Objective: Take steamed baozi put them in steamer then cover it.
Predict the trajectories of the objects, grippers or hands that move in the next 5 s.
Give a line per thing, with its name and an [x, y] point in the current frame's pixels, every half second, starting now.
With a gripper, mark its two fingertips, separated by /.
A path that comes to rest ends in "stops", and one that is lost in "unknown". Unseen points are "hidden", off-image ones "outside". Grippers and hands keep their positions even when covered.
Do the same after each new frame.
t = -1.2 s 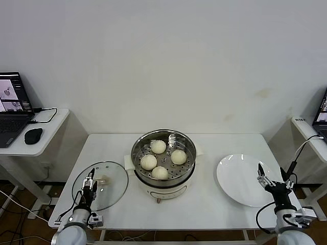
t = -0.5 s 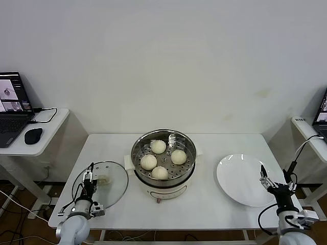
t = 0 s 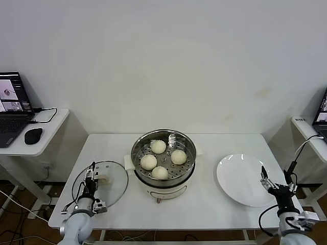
glass lid with white handle: [100, 185] [95, 183] [91, 180] [80, 171] [78, 158] [101, 150] [129, 148] [151, 147] [163, 151] [164, 153] [164, 155]
robot's left gripper: [95, 161]/[99, 173] [97, 166]/[99, 171] [93, 167]/[93, 168] [76, 155]/[77, 156] [69, 140]/[70, 141] [91, 131]/[91, 133] [119, 128]/[120, 129] [146, 125]/[147, 127] [160, 130]/[161, 131] [163, 132]/[163, 134] [164, 134]/[164, 135]
robot's right gripper: [287, 172]/[267, 167] [288, 173]/[268, 167] [289, 170]/[269, 165] [290, 168]/[269, 162] [291, 166]/[269, 161] [290, 167]/[269, 161] [292, 168]/[270, 162] [296, 168]/[274, 162] stops

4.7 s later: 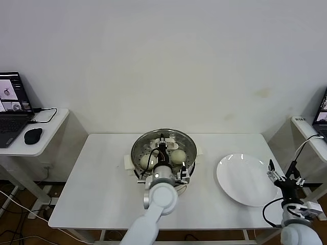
robot's left gripper: [163, 133]/[163, 135] [164, 134]/[164, 135] [163, 135]/[163, 136] [164, 137]/[165, 138] [165, 136]/[166, 141] [164, 130]/[166, 145] [159, 132]/[162, 148] [128, 126]/[138, 142] [97, 150]/[118, 160] [90, 179]/[113, 184] [88, 188]/[110, 192]
robot's right gripper: [296, 167]/[275, 160] [296, 168]/[275, 161] [295, 167]/[274, 161] [296, 168]/[274, 162] [297, 167]/[275, 161] [296, 168]/[274, 161] [295, 169]/[273, 163] [287, 173]/[265, 168] [268, 181]/[247, 178] [259, 190]/[238, 188] [258, 192]/[237, 191]

